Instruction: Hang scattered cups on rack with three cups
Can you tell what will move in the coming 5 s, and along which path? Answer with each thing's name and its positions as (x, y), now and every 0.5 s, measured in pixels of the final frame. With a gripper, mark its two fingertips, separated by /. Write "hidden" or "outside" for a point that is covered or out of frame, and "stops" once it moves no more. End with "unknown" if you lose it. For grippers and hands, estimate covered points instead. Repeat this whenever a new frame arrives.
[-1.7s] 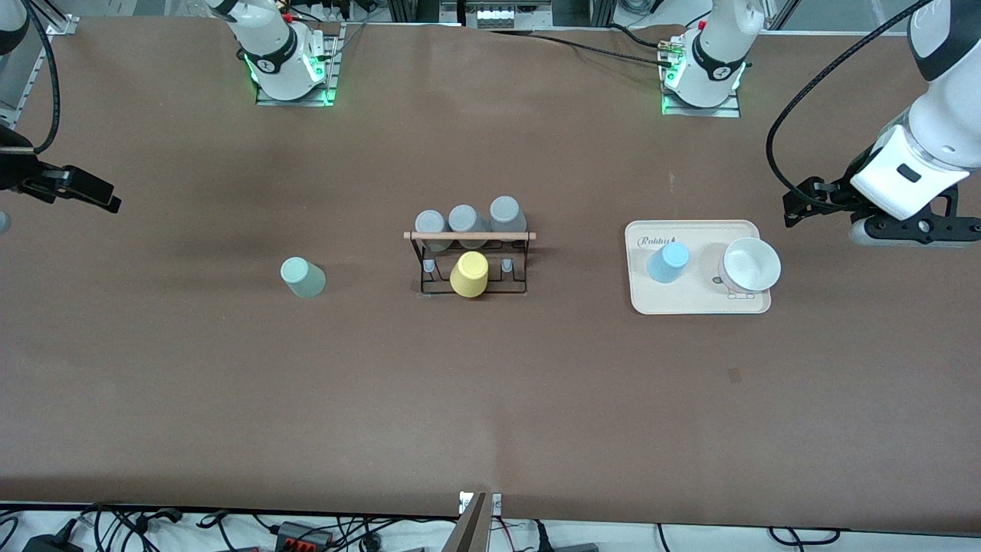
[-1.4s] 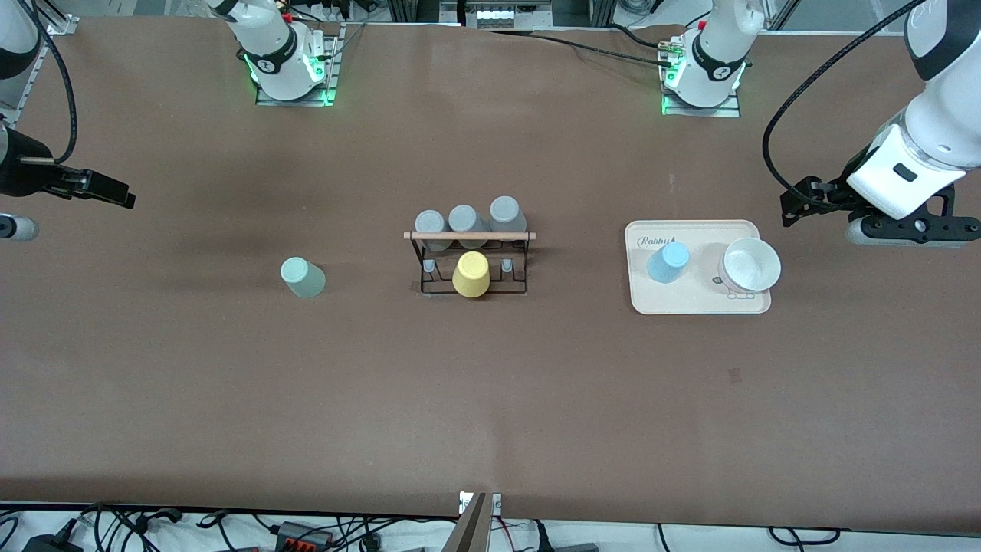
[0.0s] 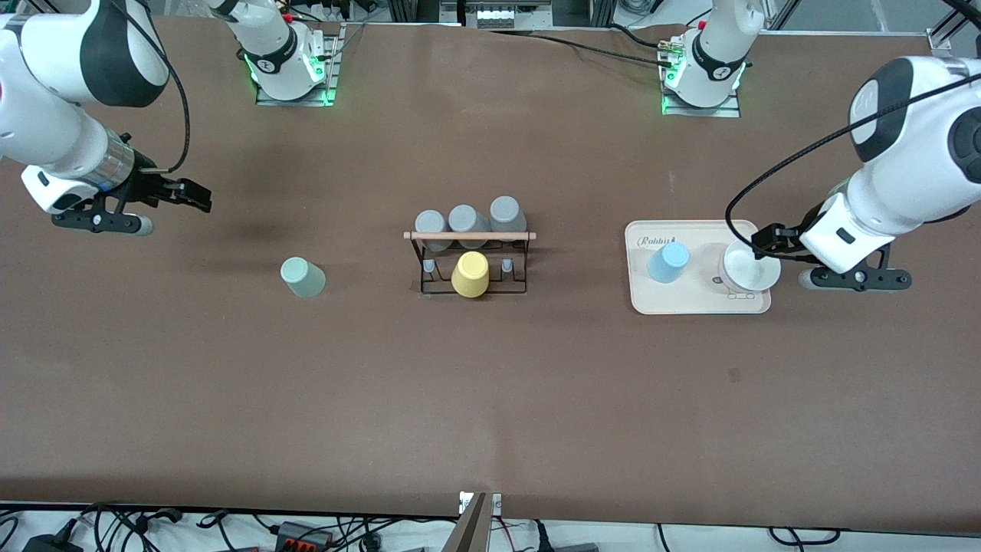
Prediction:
light blue cup: (668, 262) (668, 262) (668, 262) (668, 262) (668, 262) (668, 263) (667, 265) (676, 268) (597, 268) (519, 267) (513, 267)
robot's left gripper: (758, 254)/(812, 256) (756, 274)/(806, 277) (700, 270)/(746, 276) (670, 261)/(711, 267) (660, 257)/(702, 264) (648, 253)/(688, 259) (656, 257)/(683, 261) (666, 259)/(697, 264) (599, 262)/(634, 262) (511, 258)/(544, 252) (502, 256)/(534, 251)
robot's right gripper: (159, 203)/(207, 208) (164, 207)/(211, 210) (165, 208)/(213, 210) (167, 209)/(214, 210) (168, 209)/(215, 210) (170, 210)/(217, 211) (170, 210)/(217, 211) (171, 215)/(218, 216) (223, 259)/(267, 256) (242, 273)/(284, 269) (259, 274)/(301, 271)

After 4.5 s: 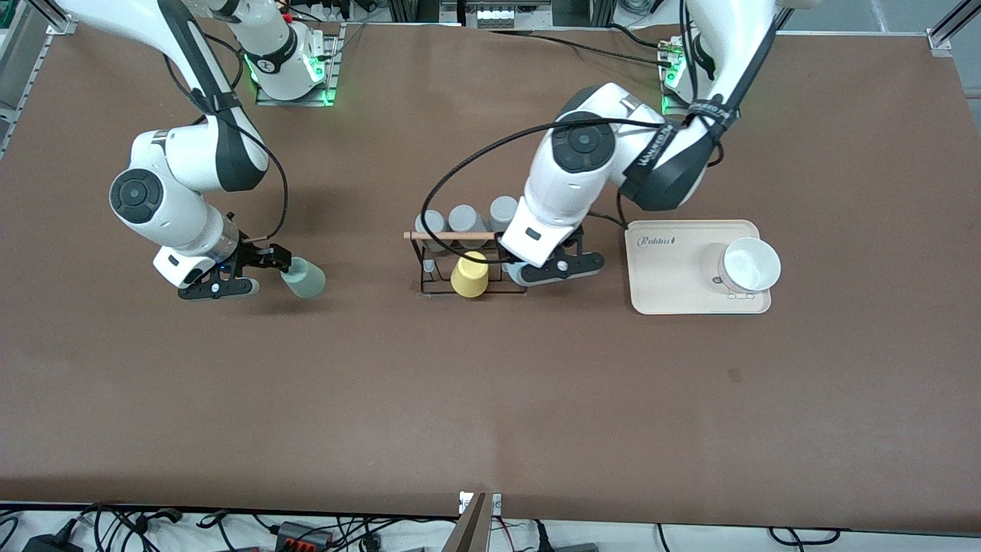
mint green cup: (302, 278) (302, 278) (303, 279) (304, 279) (304, 279) (304, 279) (302, 280) (288, 278) (285, 276) (334, 276) (391, 276)
robot's left gripper: (512, 258)/(545, 252) (502, 256)/(534, 251) (495, 263)/(527, 258) (499, 267)/(530, 263) (496, 267)/(526, 262) (487, 268)/(530, 262) (513, 271)/(560, 264) (611, 254)/(667, 250) (744, 224)/(807, 221) (798, 227)/(859, 231) (811, 210)/(873, 214)
robot's right gripper: (242, 273)/(284, 269) (258, 274)/(300, 271) (276, 275)/(316, 272) (278, 273)/(318, 270) (277, 274)/(316, 272) (278, 276)/(317, 274) (284, 278)/(312, 276) (266, 274)/(297, 273) (260, 270)/(295, 273) (347, 264)/(381, 272) (387, 264)/(421, 270)

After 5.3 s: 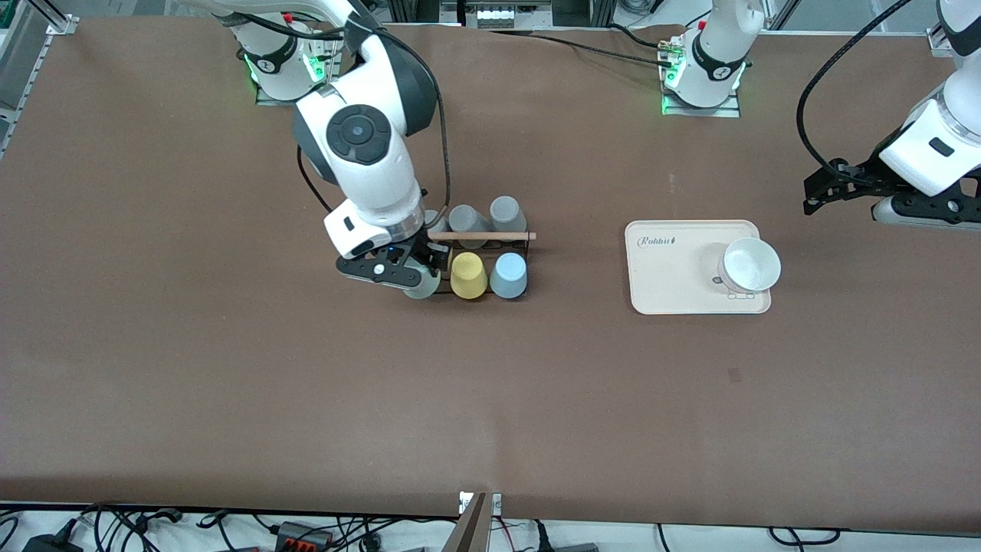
robot's right gripper: (400, 265)/(434, 272) (409, 264)/(442, 270) (407, 261)/(440, 267) (409, 262)/(441, 268) (411, 263)/(442, 269) (415, 263)/(446, 268) (408, 260)/(451, 268) (374, 256)/(421, 266) (242, 245)/(294, 257) (48, 212)/(105, 225) (48, 181)/(106, 195)

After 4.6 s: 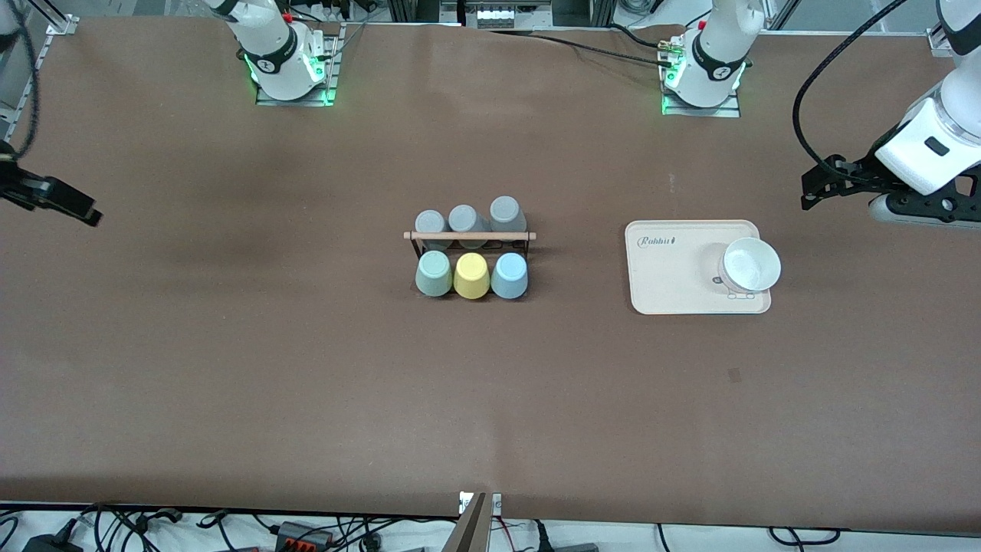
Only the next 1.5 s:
robot's right gripper: (38, 203)/(95, 218) (49, 185)/(107, 199) (36, 204)/(97, 210) (39, 204)/(100, 210)

